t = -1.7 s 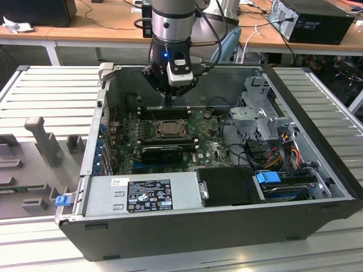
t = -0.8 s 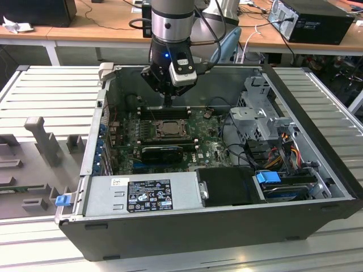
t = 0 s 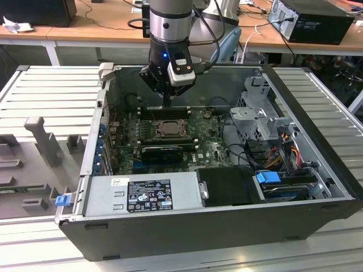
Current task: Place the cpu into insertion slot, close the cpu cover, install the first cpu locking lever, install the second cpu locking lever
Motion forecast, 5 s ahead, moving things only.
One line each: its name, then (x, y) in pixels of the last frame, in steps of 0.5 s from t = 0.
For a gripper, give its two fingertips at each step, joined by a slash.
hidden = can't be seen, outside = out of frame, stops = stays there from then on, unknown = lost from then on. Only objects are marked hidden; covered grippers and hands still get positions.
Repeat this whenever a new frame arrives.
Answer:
gripper: (167, 107)/(167, 107) (167, 107)/(166, 107) (166, 107)/(166, 107) (166, 107)/(166, 107) (166, 107)/(165, 107) (165, 108)/(165, 108) (165, 108)/(165, 108) (164, 108)/(164, 108) (162, 108)/(162, 108) (156, 110)/(156, 110) (152, 112)/(152, 112)

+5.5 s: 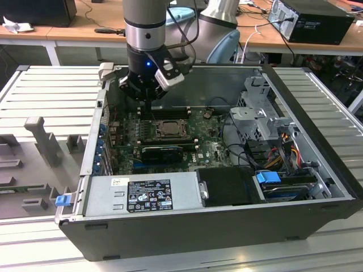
metal cpu locking lever: (151, 113) (151, 113) (151, 113) (151, 113) (151, 113) (152, 113) (153, 113) (153, 113) (154, 112) (156, 112) (167, 116)
gripper: (147, 112)/(147, 112) (144, 112)/(144, 112) (143, 110)/(143, 110) (143, 110)/(143, 110) (143, 110)/(143, 110) (143, 110)/(143, 110) (147, 109)/(146, 109) (149, 109)/(149, 109) (151, 109)/(150, 109) (153, 109)/(153, 109) (157, 109)/(156, 109)

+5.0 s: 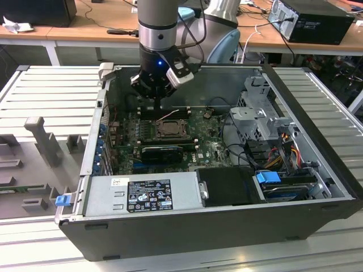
gripper: (157, 109)/(156, 109) (160, 110)/(160, 110) (162, 110)/(161, 110) (162, 110)/(162, 110) (162, 110)/(162, 110) (163, 110)/(162, 110) (164, 110)/(163, 110) (165, 108)/(165, 108) (168, 109)/(167, 109) stops

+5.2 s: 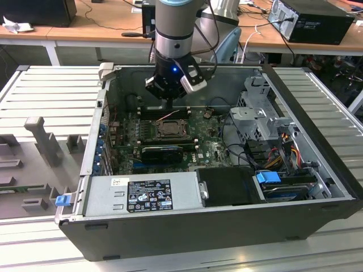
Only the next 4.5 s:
gripper: (169, 108)/(169, 108) (170, 109)/(170, 109) (170, 110)/(170, 110) (171, 111)/(170, 111) (171, 112)/(171, 112) (171, 113)/(171, 113) (174, 114)/(173, 114) (174, 115)/(174, 115) stops

